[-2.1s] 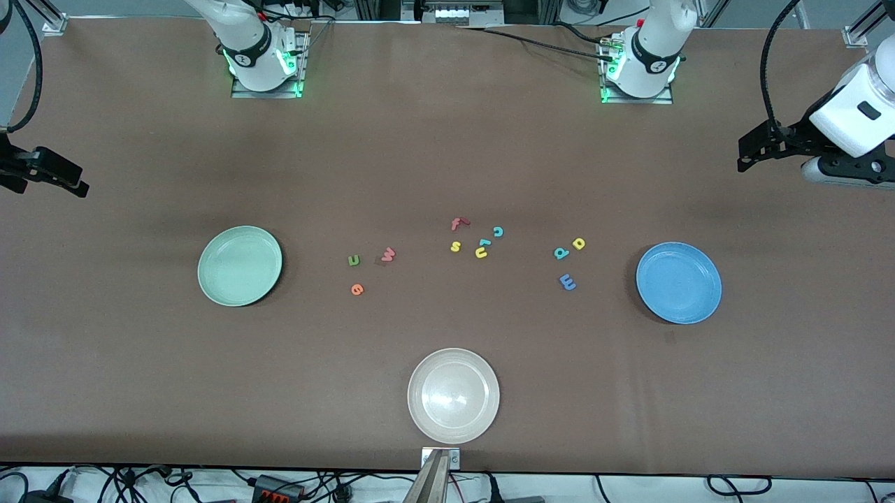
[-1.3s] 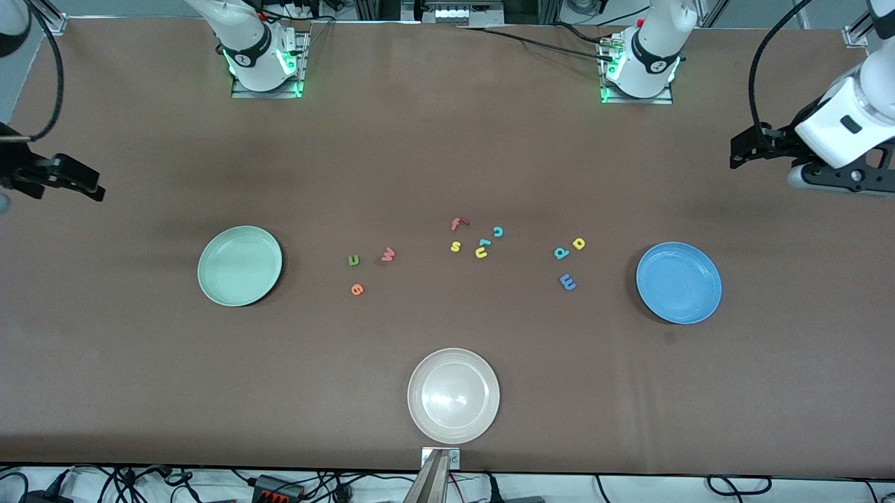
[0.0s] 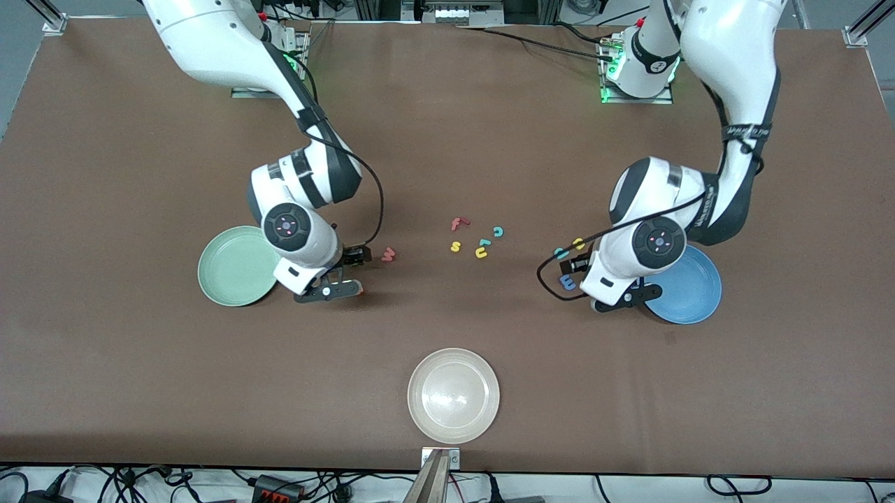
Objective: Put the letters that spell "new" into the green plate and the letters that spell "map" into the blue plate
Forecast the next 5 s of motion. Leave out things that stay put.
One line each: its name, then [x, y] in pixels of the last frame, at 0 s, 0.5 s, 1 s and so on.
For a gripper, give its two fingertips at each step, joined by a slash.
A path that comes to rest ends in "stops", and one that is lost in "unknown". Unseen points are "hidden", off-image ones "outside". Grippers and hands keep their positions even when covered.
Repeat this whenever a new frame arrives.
blue letter m: [566, 281] hidden hidden hidden hidden hidden hidden hidden hidden hidden [654, 277]
robot's left gripper: [571, 266]/[609, 256] [562, 293]/[592, 274] [555, 285]/[575, 273] [559, 284]/[574, 275] [563, 283]/[572, 279] [606, 274]/[616, 272] [645, 265]/[656, 265] [659, 274]/[670, 275] [647, 273]/[674, 276] [590, 250]/[627, 265] [545, 236]/[573, 260]
robot's right gripper: [322, 267]/[360, 262] [342, 261]/[377, 257] [345, 256]/[369, 254] [345, 256]/[366, 255] [343, 261]/[364, 258] [343, 261]/[364, 258] [347, 262]/[361, 260] [336, 263]/[346, 262] [252, 243]/[263, 242] [236, 254]/[246, 253] [226, 270]/[260, 266]

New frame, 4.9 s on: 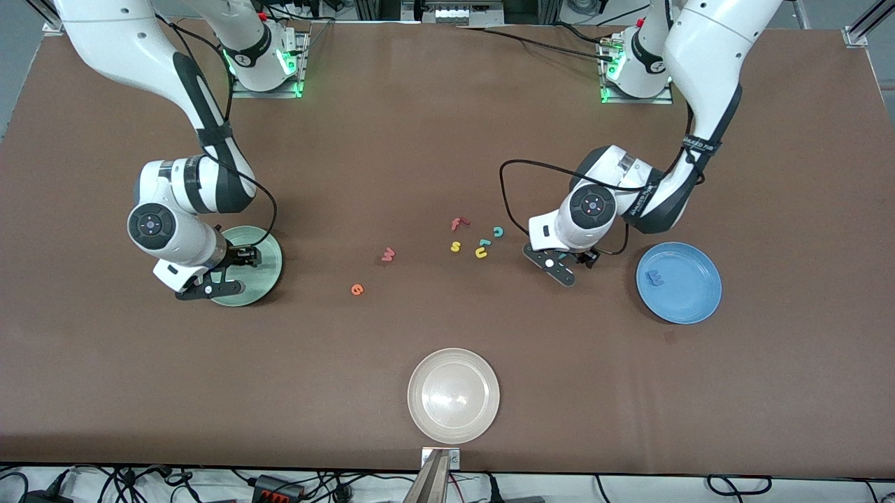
orange letter e: [357, 289] [357, 289] [357, 289] [357, 289] [357, 289] [357, 289] [357, 289] [357, 289] hidden hidden [259, 267]
robot's left gripper: [548, 237]/[578, 259] [550, 238]/[571, 259] [556, 246]/[568, 259] [554, 251]/[561, 259] [574, 254]/[581, 262] [659, 261]/[669, 269] [689, 262]/[699, 268] [668, 264]/[683, 271] [650, 252]/[686, 267] [589, 234]/[628, 236] [559, 240]/[594, 233]
robot's right gripper: [227, 266]/[255, 263] [266, 279]/[306, 273] [323, 290]/[360, 283] [337, 295]/[368, 285] [345, 290]/[370, 282] [346, 291]/[368, 282] [349, 291]/[365, 284] [351, 291]/[361, 287] [310, 280]/[321, 276] [256, 254]/[267, 251] [249, 261]/[262, 257]

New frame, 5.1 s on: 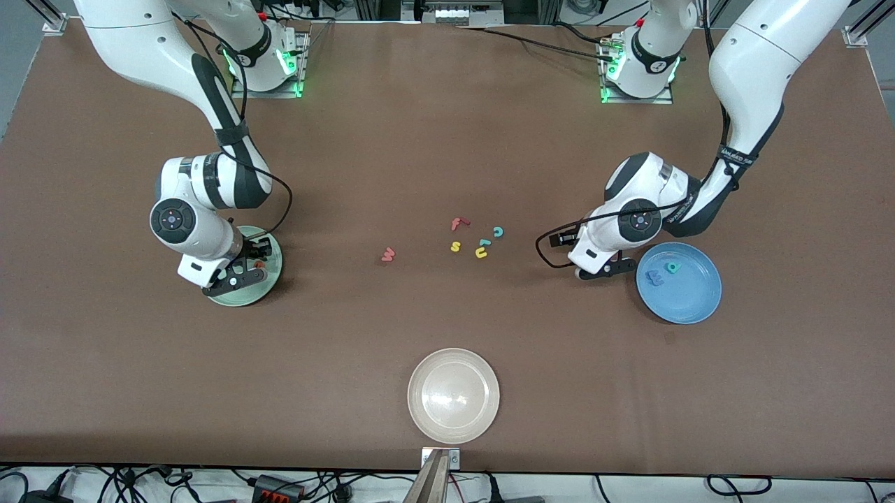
robot's left gripper: [558, 241]/[592, 233] [564, 244]/[588, 239] [570, 246]/[591, 242] [573, 245]/[584, 243] [589, 245]/[600, 244] [654, 266]/[667, 267] [675, 285]/[687, 288] [667, 283]/[698, 290] [663, 277]/[705, 288] [679, 242]/[728, 254] [706, 219]/[758, 223]
robot's right gripper: [247, 263]/[265, 258] [239, 268]/[279, 257] [316, 255]/[355, 257] [351, 249]/[384, 260] [371, 248]/[395, 258] [378, 250]/[397, 258] [382, 252]/[398, 258] [384, 253]/[397, 258] [383, 255]/[392, 258] [298, 256]/[308, 258] [228, 262]/[239, 261]

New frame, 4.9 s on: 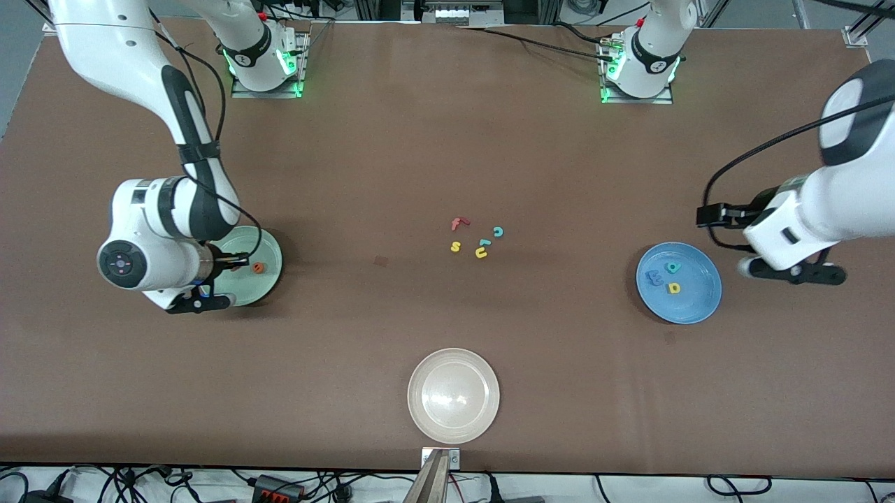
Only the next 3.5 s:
robot's left gripper: [701, 221]/[753, 226] [740, 195]/[796, 198] [736, 185]/[792, 190] [732, 178]/[789, 183] stops
robot's right gripper: [232, 261]/[243, 260] [228, 275]/[238, 273] [228, 280]/[244, 277] [170, 268]/[212, 262] [94, 219]/[142, 223] [11, 193]/[62, 202] [11, 201]/[62, 209] [30, 191]/[81, 198]

